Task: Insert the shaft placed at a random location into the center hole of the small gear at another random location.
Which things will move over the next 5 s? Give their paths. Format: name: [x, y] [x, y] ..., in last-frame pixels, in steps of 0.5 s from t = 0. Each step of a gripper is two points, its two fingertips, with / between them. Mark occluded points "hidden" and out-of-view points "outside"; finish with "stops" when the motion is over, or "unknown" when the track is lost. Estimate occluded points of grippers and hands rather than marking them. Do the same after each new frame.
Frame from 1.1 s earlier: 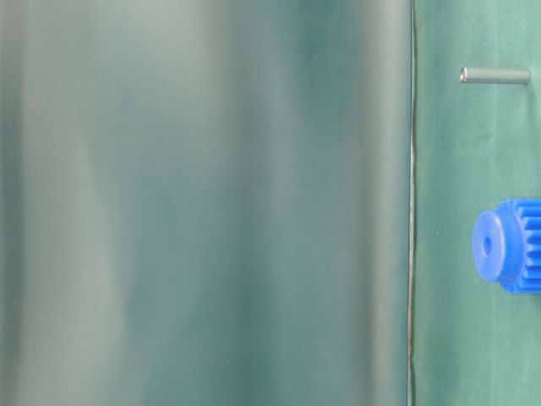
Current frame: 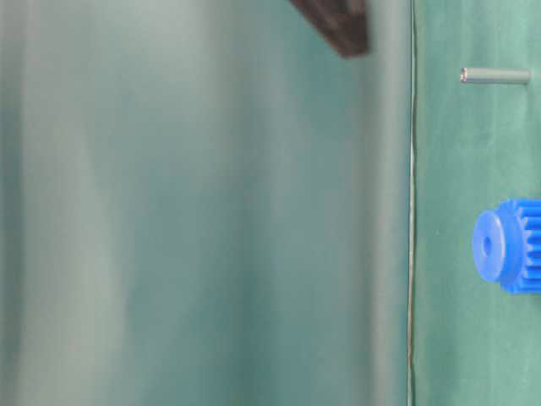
silver metal shaft: [495, 75] [495, 75] [495, 75] [491, 77] [393, 83] [398, 109] [407, 204] [427, 244] [456, 244] [456, 246] [438, 255]
black robot gripper: [363, 52]/[347, 53] [479, 84]/[451, 80] [472, 84]/[464, 82] [468, 85]/[459, 84] [369, 91]/[362, 89] [373, 118]/[365, 116] [381, 214]/[373, 211] [401, 255]/[394, 252] [429, 256]/[423, 253] [430, 261]/[423, 257] [411, 268]/[404, 265]

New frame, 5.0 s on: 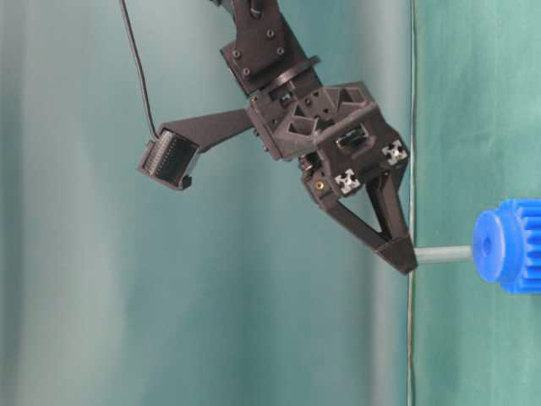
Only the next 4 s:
silver metal shaft: [438, 255] [455, 253] [452, 253] [443, 251] [475, 247] [506, 246] stops
black robot gripper: [411, 268]/[404, 265] [429, 269]/[423, 266] [426, 269]/[419, 266] [417, 266]/[411, 262] [449, 262]/[442, 259] [479, 259]/[470, 255] [475, 257]/[458, 252] [446, 254]/[424, 243] [423, 251]/[397, 237]

